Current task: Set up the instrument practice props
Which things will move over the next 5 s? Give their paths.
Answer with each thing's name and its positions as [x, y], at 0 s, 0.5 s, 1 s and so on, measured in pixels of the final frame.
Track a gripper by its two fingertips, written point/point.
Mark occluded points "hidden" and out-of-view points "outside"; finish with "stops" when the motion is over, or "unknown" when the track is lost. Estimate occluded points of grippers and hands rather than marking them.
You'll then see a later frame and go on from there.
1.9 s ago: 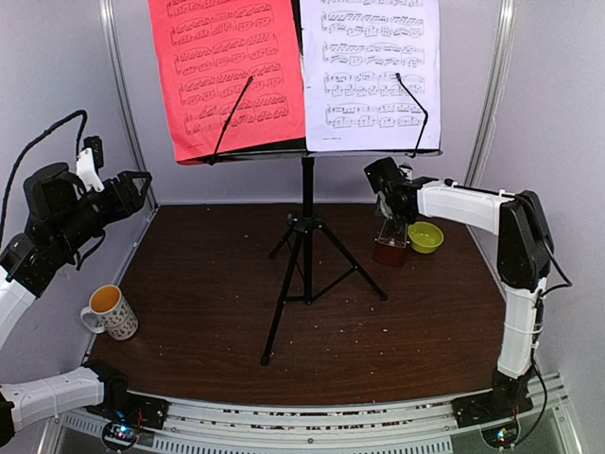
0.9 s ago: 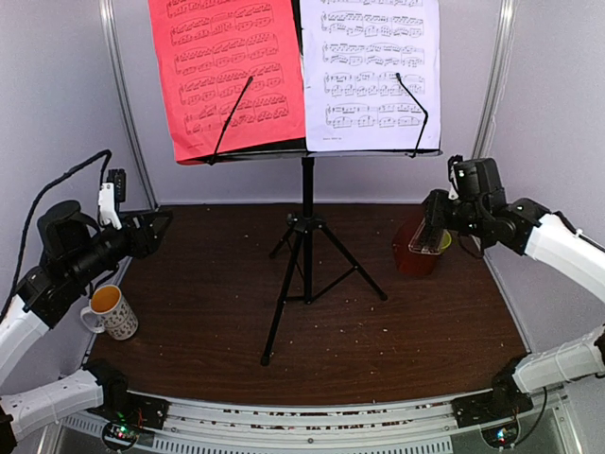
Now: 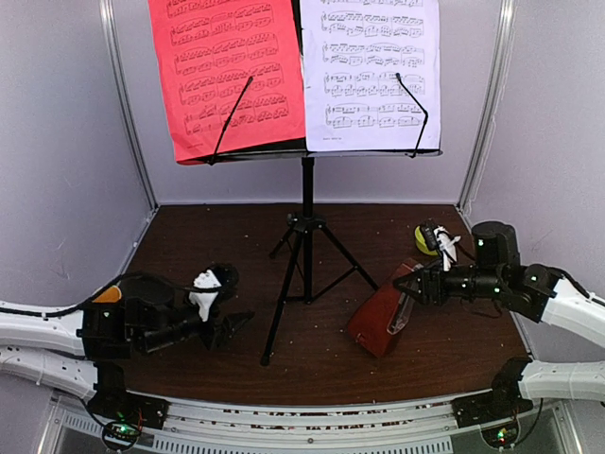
red-brown metronome: [384, 313] [377, 322] [370, 324] [365, 326] [364, 326] [364, 326] [364, 326] [363, 326] [361, 327] [353, 329] [343, 334]
clear plastic metronome cover: [406, 303] [394, 313] [383, 317] [377, 319] [376, 320] [376, 321] [376, 321] [375, 321] [372, 321] [364, 323] [353, 331]
robot's left gripper: [236, 291]/[252, 313] [293, 330]/[312, 361] [327, 338]/[348, 371] [332, 339]/[354, 372] [329, 335]/[353, 366] [335, 334]/[357, 362] [337, 337]/[355, 360] [336, 337]/[354, 360] [331, 336]/[352, 361] [311, 322]/[337, 351] [292, 312]/[321, 340]
robot's right gripper: [395, 282]/[407, 275] [382, 290]/[399, 284] [378, 292]/[398, 290] [371, 295]/[391, 293] [372, 296]/[393, 294] [372, 296]/[393, 294] [372, 296]/[393, 294] [372, 296]/[393, 294] [370, 295]/[392, 292] [360, 299]/[382, 296] [340, 304]/[372, 299]

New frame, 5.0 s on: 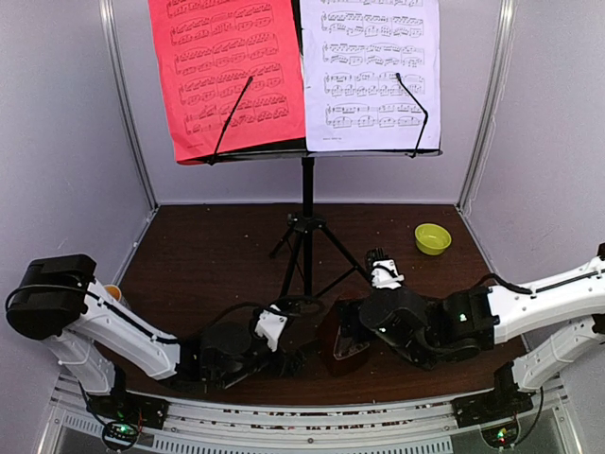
red-brown metronome: [342, 335] [341, 336] [341, 337] [339, 338] [313, 345] [305, 345] [304, 342] [310, 343] [313, 345] [311, 344] [310, 339]
clear plastic metronome cover: [352, 331] [351, 331] [351, 331] [346, 332] [314, 339] [305, 340] [303, 338] [306, 338] [309, 341] [308, 341] [309, 335]
robot's left gripper: [291, 312]/[320, 340] [280, 311]/[309, 340] [284, 312]/[311, 343] [287, 308]/[314, 339] [302, 299]/[331, 328] [300, 298]/[334, 316] [298, 308]/[328, 318] [305, 306]/[329, 318] [311, 306]/[335, 319] [312, 305]/[335, 320] [311, 300]/[335, 315]
robot's right gripper: [338, 303]/[372, 298] [366, 288]/[396, 285] [387, 319]/[399, 318] [358, 342]/[366, 340] [334, 357]/[341, 354] [327, 360]/[335, 356] [335, 351]/[346, 346] [346, 349]/[359, 341] [334, 355]/[348, 346] stops

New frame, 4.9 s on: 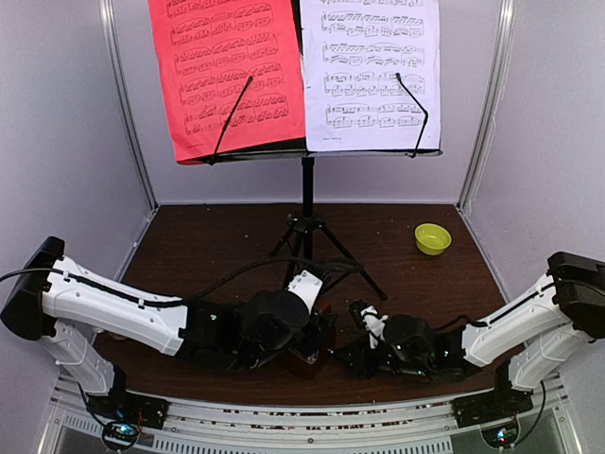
red-brown metronome: [309, 340] [312, 326] [319, 311] [321, 308] [322, 310] [323, 310] [327, 305] [329, 307] [331, 314] [336, 331] [338, 336]
clear plastic metronome cover: [308, 337] [313, 324] [319, 310] [321, 308] [322, 310] [323, 310] [323, 305] [322, 306] [323, 311] [330, 326] [331, 330]
robot's left gripper: [311, 300]/[334, 315] [315, 288]/[339, 304] [322, 263]/[347, 283] [323, 266]/[348, 287] [326, 268]/[350, 289] [332, 269]/[356, 292] [335, 267]/[360, 289] [339, 270]/[363, 293] [338, 270]/[361, 293] [341, 293]/[360, 313] [347, 302]/[363, 320]
robot's right gripper: [334, 353]/[345, 347] [338, 349]/[349, 342] [337, 343]/[350, 335] [336, 338]/[348, 330] [332, 332]/[342, 325] [337, 329]/[340, 327] [347, 326]/[347, 326] [360, 322]/[360, 322] [359, 323]/[362, 322] [367, 321]/[382, 316] [371, 312]/[395, 305]

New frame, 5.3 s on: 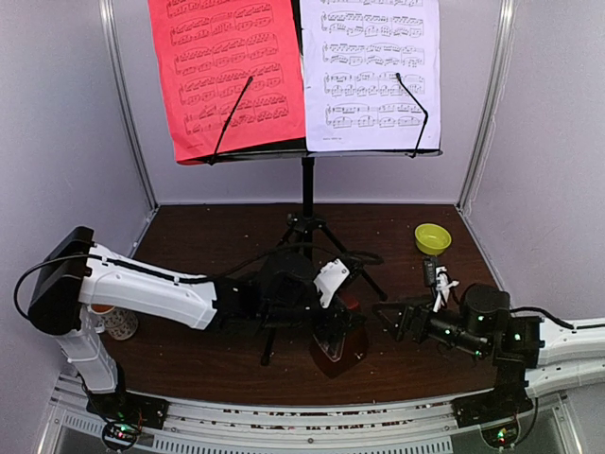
clear plastic metronome cover: [331, 331] [331, 331] [331, 331] [331, 331] [332, 330] [332, 330] [332, 330] [332, 330] [331, 330] [328, 330] [303, 328]
robot's left gripper: [346, 297]/[365, 319] [334, 291]/[356, 320] [327, 298]/[349, 324] [337, 302]/[353, 322] [338, 302]/[350, 327] [331, 297]/[346, 323] [331, 295]/[345, 316] [332, 293]/[347, 315] [336, 299]/[344, 314] [331, 301]/[339, 317] [301, 302]/[308, 318]
robot's right gripper: [375, 307]/[398, 300] [367, 293]/[393, 287] [355, 288]/[382, 284] [353, 289]/[379, 285] [348, 294]/[372, 290] [344, 297]/[367, 295] [349, 292]/[369, 291] stops

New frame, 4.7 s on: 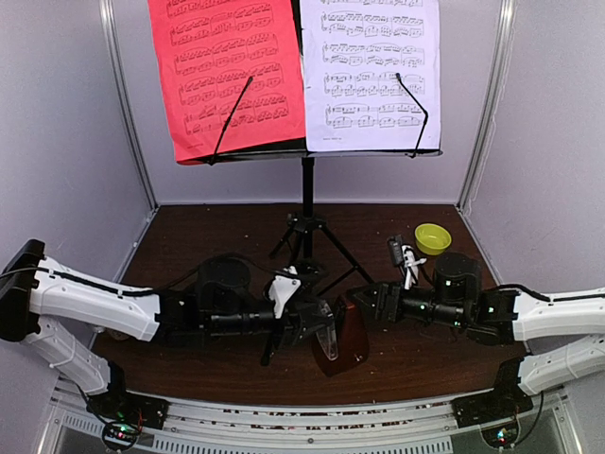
red-brown metronome: [341, 337] [341, 337] [341, 336] [341, 335] [341, 335] [341, 334] [339, 328] [331, 316] stops
clear plastic metronome cover: [326, 330] [277, 322] [202, 296] [206, 308] [230, 311] [236, 311] [236, 311] hidden hidden hidden hidden
robot's left gripper: [323, 304]/[331, 321] [264, 289]/[274, 302] [187, 274]/[200, 274] [202, 283]/[215, 283] [195, 275]/[214, 274] [201, 287]/[216, 290] [250, 313]/[262, 323] [285, 315]/[296, 327] [275, 302]/[288, 314] stops
robot's right gripper: [349, 296]/[366, 293] [349, 295]/[366, 292] [345, 293]/[366, 289] [348, 295]/[373, 288] [374, 312]/[396, 306] [374, 344]/[385, 342] [367, 329]/[376, 329] [351, 309]/[361, 309] [351, 307]/[373, 298] [333, 303]/[358, 293] [339, 301]/[359, 295]

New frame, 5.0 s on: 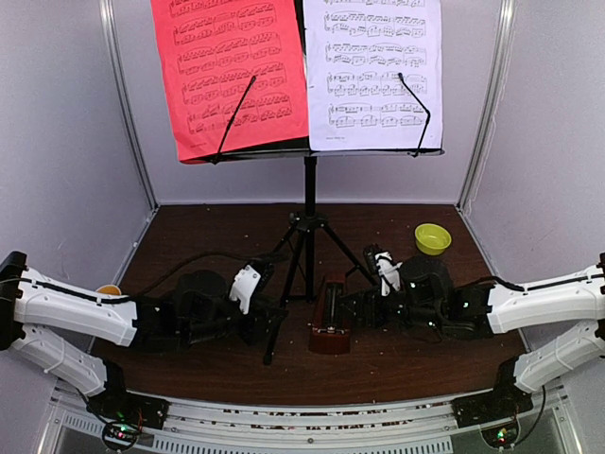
red-brown metronome: [331, 315] [331, 315] [332, 315] [335, 315] [333, 315] [332, 314] [332, 314] [332, 314] [332, 315] [340, 330] [347, 344]
robot's left gripper: [273, 301]/[286, 312] [273, 301]/[286, 312] [273, 301]/[286, 312] [273, 301]/[286, 312] [274, 301]/[286, 313] [305, 279]/[321, 300] [325, 271]/[342, 293] [329, 271]/[343, 289] [337, 272]/[346, 285] [351, 289]/[358, 302] [346, 293]/[358, 321]
robot's right gripper: [339, 301]/[359, 295] [331, 303]/[358, 293] [331, 296]/[352, 289] [338, 297]/[352, 291] [339, 296]/[351, 290] [342, 306]/[361, 295] [360, 304]/[378, 294] [364, 304]/[381, 294] [366, 304]/[383, 295] [368, 304]/[386, 294] [368, 317]/[386, 305]

